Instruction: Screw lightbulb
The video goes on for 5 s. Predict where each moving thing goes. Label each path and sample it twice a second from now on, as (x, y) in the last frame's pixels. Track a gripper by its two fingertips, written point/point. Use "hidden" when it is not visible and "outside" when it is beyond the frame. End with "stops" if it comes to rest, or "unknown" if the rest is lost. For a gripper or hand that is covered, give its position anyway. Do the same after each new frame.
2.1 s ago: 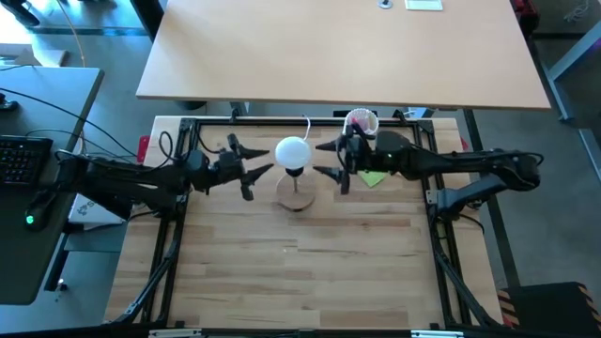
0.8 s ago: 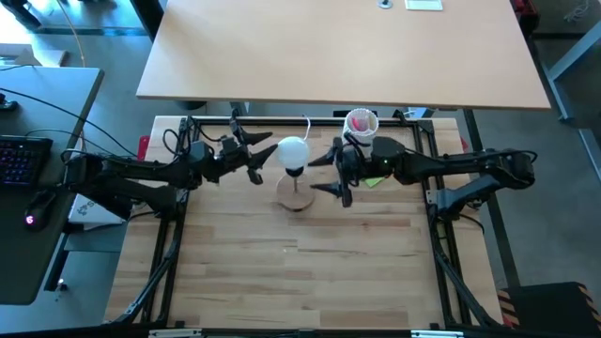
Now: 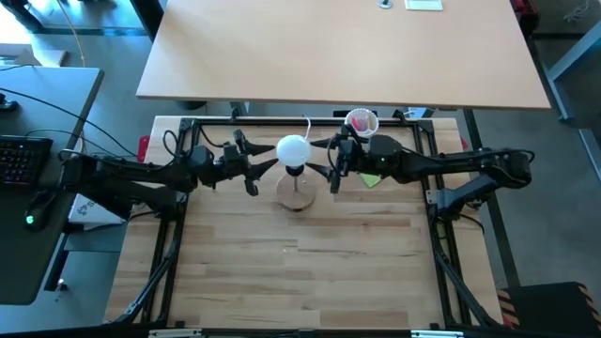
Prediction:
white globe light bulb: (293, 151) (293, 152) (291, 145) (289, 142) (289, 142) (290, 141) (290, 139) stops
lamp stand with round wooden base: (296, 188) (289, 188) (284, 178) (291, 180) (292, 179) (294, 178) (294, 177) stops
robot's left gripper: (275, 146)/(278, 158) (276, 145)/(279, 156) (274, 142)/(279, 152) (276, 147)/(280, 157) (282, 155)/(286, 165) (279, 154)/(284, 164) (284, 148)/(287, 156) stops
robot's right gripper: (306, 164)/(310, 146) (306, 175)/(308, 156) (307, 190)/(306, 170) (307, 190)/(307, 170) (304, 169)/(306, 151) (303, 168)/(304, 151) (296, 165)/(298, 148) (296, 182)/(295, 165) (297, 162)/(300, 146) (299, 155)/(300, 138) (298, 154)/(299, 141)

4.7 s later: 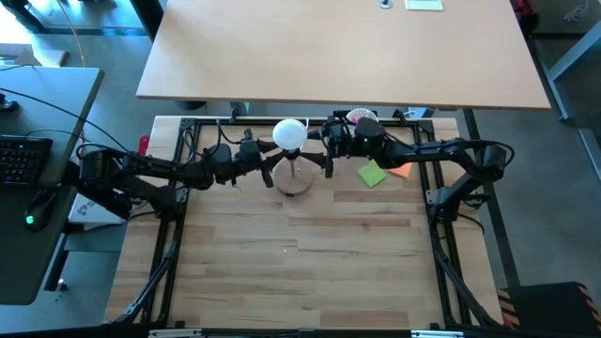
robot's left gripper: (285, 143)/(288, 150) (286, 149)/(288, 153) (287, 149)/(287, 149) (284, 144)/(284, 144) (276, 148)/(276, 148) (273, 141)/(273, 141) (272, 135)/(272, 135) (269, 138)/(269, 138) (276, 141)/(276, 141) (273, 133)/(273, 133) (269, 135)/(269, 135)
robot's right gripper: (299, 154)/(301, 138) (300, 147)/(300, 141) (291, 140)/(291, 139) (295, 145)/(295, 145) (307, 129)/(307, 129) (304, 126)/(304, 126) (302, 140)/(302, 140) (312, 134)/(312, 134) (308, 124)/(308, 124) (306, 139)/(306, 139) (314, 125)/(314, 125)

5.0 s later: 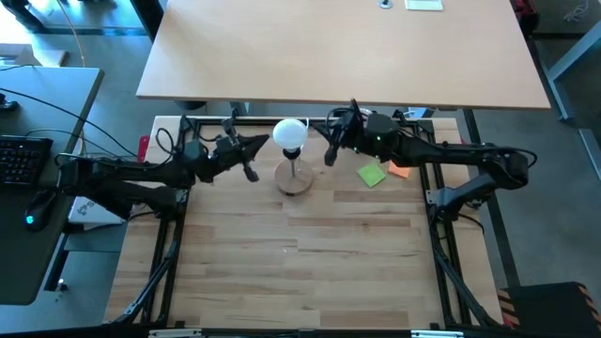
robot's right gripper: (314, 125)/(314, 125) (307, 125)/(307, 125) (305, 145)/(305, 145) (310, 123)/(310, 123) (304, 128)/(304, 128) (299, 158)/(299, 158) (311, 124)/(311, 124) (306, 126)/(306, 126) (302, 154)/(302, 154) (310, 121)/(310, 121) (305, 133)/(305, 133)

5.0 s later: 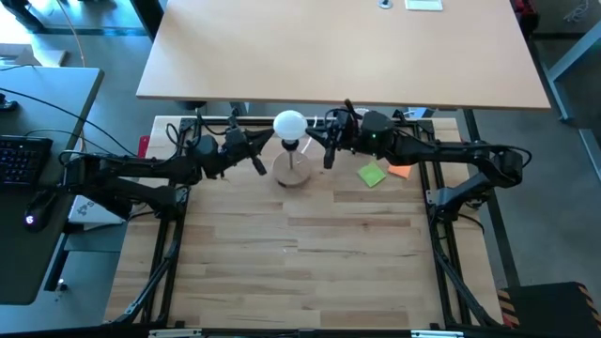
robot's right gripper: (305, 133)/(305, 133) (305, 142)/(305, 142) (312, 119)/(312, 119) (306, 129)/(306, 129) (312, 115)/(312, 115) (304, 121)/(304, 121) (302, 136)/(302, 136) (312, 126)/(312, 126) (307, 125)/(307, 125) (304, 147)/(304, 147) (313, 122)/(313, 122)

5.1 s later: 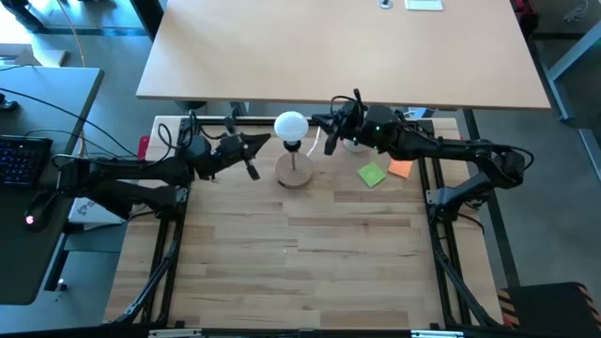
robot's left gripper: (270, 135)/(270, 135) (272, 125)/(272, 125) (268, 126)/(268, 126) (268, 159)/(268, 159) (257, 149)/(257, 149) (262, 119)/(262, 119) (282, 120)/(282, 120) (282, 123)/(282, 123) (277, 135)/(277, 135) (266, 128)/(266, 128) (274, 133)/(274, 133)
robot's right gripper: (312, 118)/(312, 118) (303, 126)/(303, 126) (304, 152)/(304, 152) (312, 190)/(312, 190) (309, 174)/(309, 174) (307, 149)/(307, 149) (303, 148)/(303, 148) (304, 137)/(304, 137) (308, 126)/(308, 126) (303, 143)/(303, 143) (303, 144)/(303, 144)

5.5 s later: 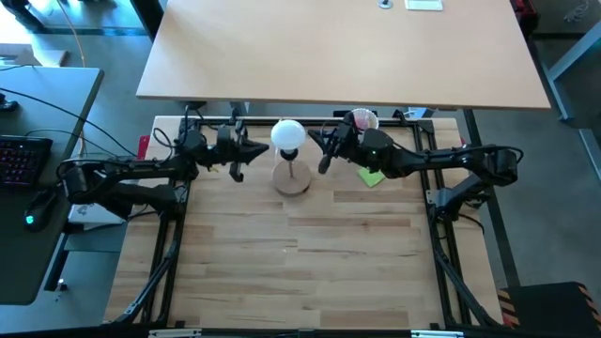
white globe light bulb: (288, 135) (288, 134) (287, 133) (286, 132) (284, 131) (281, 130) (281, 130) (281, 129) (277, 127) stops
robot's left gripper: (269, 145)/(269, 145) (269, 131)/(269, 131) (274, 153)/(274, 153) (269, 129)/(269, 129) (270, 129)/(270, 129) (276, 153)/(276, 153) (259, 122)/(259, 122) (267, 127)/(267, 127) (270, 140)/(270, 140) (267, 146)/(267, 146) (256, 116)/(256, 116)
robot's right gripper: (308, 132)/(308, 132) (301, 151)/(301, 151) (310, 127)/(310, 127) (301, 152)/(301, 152) (304, 139)/(304, 139) (314, 119)/(314, 119) (302, 142)/(302, 142) (290, 144)/(290, 144) (293, 135)/(293, 135) (294, 142)/(294, 142) (292, 140)/(292, 140)

